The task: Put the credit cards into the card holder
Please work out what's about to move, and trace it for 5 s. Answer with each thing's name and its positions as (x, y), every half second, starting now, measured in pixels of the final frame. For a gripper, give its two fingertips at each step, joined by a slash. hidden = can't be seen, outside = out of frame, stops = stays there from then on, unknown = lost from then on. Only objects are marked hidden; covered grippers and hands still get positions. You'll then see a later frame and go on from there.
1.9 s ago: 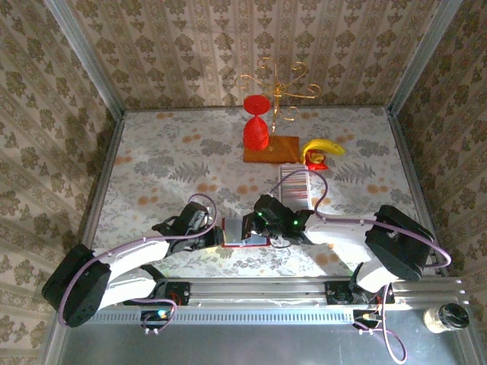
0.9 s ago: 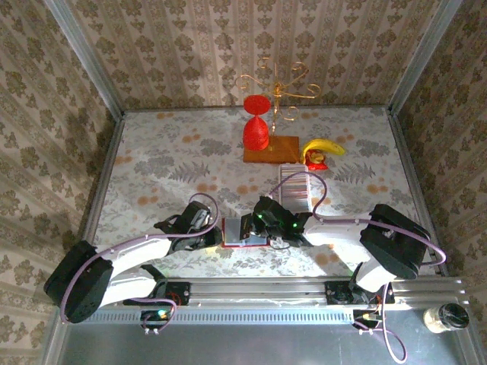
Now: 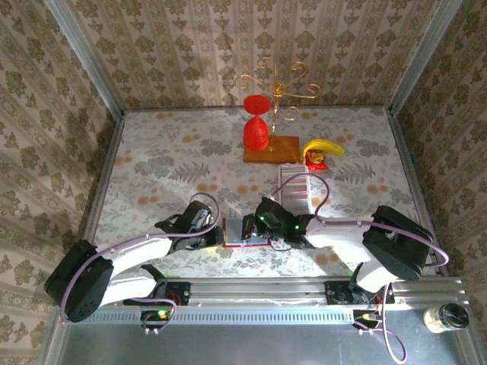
red card holder: (247, 232) (247, 232) (247, 232) (247, 232) (247, 232) (248, 232) (254, 232) stops
black credit card: (247, 227) (247, 228) (247, 228) (248, 228) (247, 227) (247, 223) (258, 226) (262, 225) (259, 223) (257, 225) (257, 227)
robot's left gripper: (217, 238)/(223, 237) (217, 238)/(224, 237) (217, 237)/(229, 235) (212, 232)/(225, 230) (221, 231)/(234, 230) (227, 229)/(235, 229) (234, 227)/(240, 227) stops
robot's right gripper: (250, 226)/(250, 226) (249, 227)/(249, 227) (251, 228)/(251, 228) (251, 228)/(251, 228) (250, 228)/(250, 228) (249, 221)/(249, 221) (259, 226)/(259, 226) (265, 225)/(265, 225) (262, 222)/(262, 222) (260, 224)/(260, 224) (261, 227)/(261, 227)

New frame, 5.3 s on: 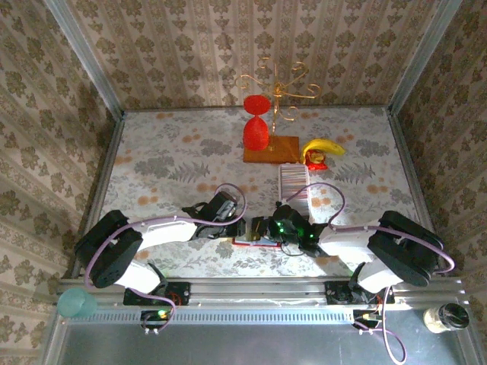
red card holder: (256, 232) (256, 232) (256, 232) (255, 232) (252, 232) (247, 233) stops
black credit card: (257, 229) (255, 230) (254, 230) (251, 230) (245, 231) (238, 232) (234, 232) stops
robot's left gripper: (234, 228)/(243, 228) (233, 228)/(242, 228) (233, 228)/(241, 228) (233, 229)/(240, 229) (227, 230)/(235, 229) (220, 234)/(226, 233) (221, 234)/(226, 233) (218, 233)/(224, 232) (215, 234)/(224, 231) (217, 237)/(226, 234) (219, 237)/(227, 234)
robot's right gripper: (259, 229)/(259, 229) (251, 229)/(255, 230) (252, 231)/(262, 234) (255, 233)/(259, 234) (249, 231)/(254, 232) (249, 232)/(252, 233) (244, 231)/(244, 231) (243, 233)/(243, 233) (242, 229)/(242, 229) (249, 231)/(249, 231) (250, 232)/(250, 232)

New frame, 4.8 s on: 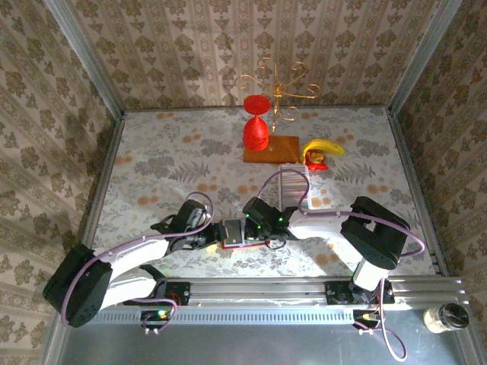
red card holder: (244, 233) (244, 233) (245, 233) (241, 232) (226, 236) (221, 236) (221, 236) (222, 236) (228, 236) stops
black credit card: (233, 232) (233, 232) (233, 231) (228, 231) (212, 234) (209, 233) (209, 233) (211, 233) hidden hidden hidden
robot's left gripper: (218, 238)/(226, 234) (221, 237)/(229, 234) (226, 236)/(233, 233) (224, 233)/(225, 233) (208, 237)/(209, 237) (204, 236)/(205, 236) (204, 237)/(205, 236) (205, 236)/(207, 236) (223, 235)/(231, 235) stops
robot's right gripper: (250, 232)/(250, 232) (250, 232)/(250, 232) (249, 232)/(249, 232) (249, 231)/(250, 231) (245, 220)/(255, 220) (242, 230)/(252, 229) (243, 232)/(248, 232) (246, 233)/(246, 233) (246, 234)/(246, 234) (246, 233)/(248, 233) (246, 235)/(255, 235)

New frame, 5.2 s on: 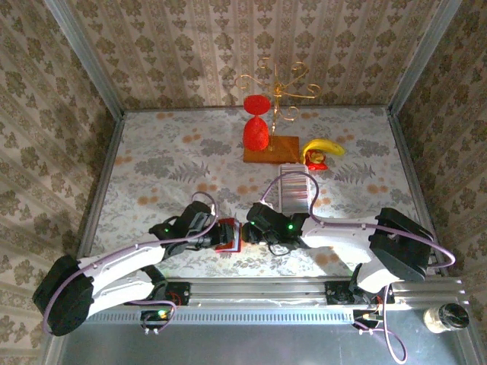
robot's left gripper: (225, 236)/(233, 233) (226, 236)/(228, 236) (220, 239)/(220, 239) (211, 241)/(211, 240) (214, 242)/(214, 242) (216, 247)/(216, 247) (217, 247)/(217, 247) (217, 247)/(218, 247) (228, 244)/(228, 244) stops
robot's right gripper: (246, 234)/(254, 234) (247, 233)/(256, 234) (244, 233)/(251, 234) (243, 234)/(251, 234) (242, 236)/(248, 236) (240, 239)/(245, 239) (240, 241)/(246, 241) (243, 241)/(243, 241) (240, 237)/(240, 237) stops

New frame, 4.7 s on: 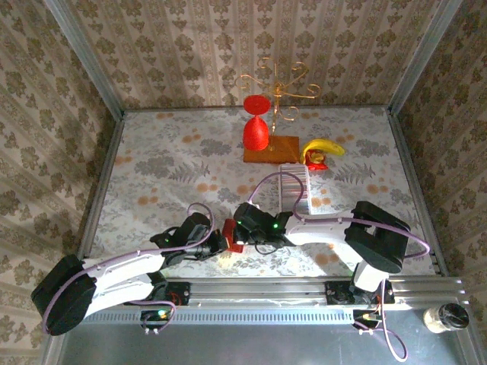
robot's left gripper: (228, 244)/(228, 244) (228, 244)/(228, 244) (228, 244)/(228, 244) (228, 244)/(228, 244) (224, 246)/(224, 246) (201, 229)/(209, 226) (175, 193)/(203, 187) (139, 174)/(164, 164) (138, 187)/(164, 182) (151, 173)/(176, 173) (144, 172)/(170, 171)
robot's right gripper: (237, 235)/(237, 235) (237, 235)/(237, 235) (237, 235)/(237, 235) (234, 234)/(234, 234) (235, 235)/(235, 235) (226, 222)/(235, 223) (248, 183)/(262, 183) (320, 173)/(352, 171) (333, 187)/(361, 188) (326, 173)/(352, 174) (326, 169)/(352, 169)

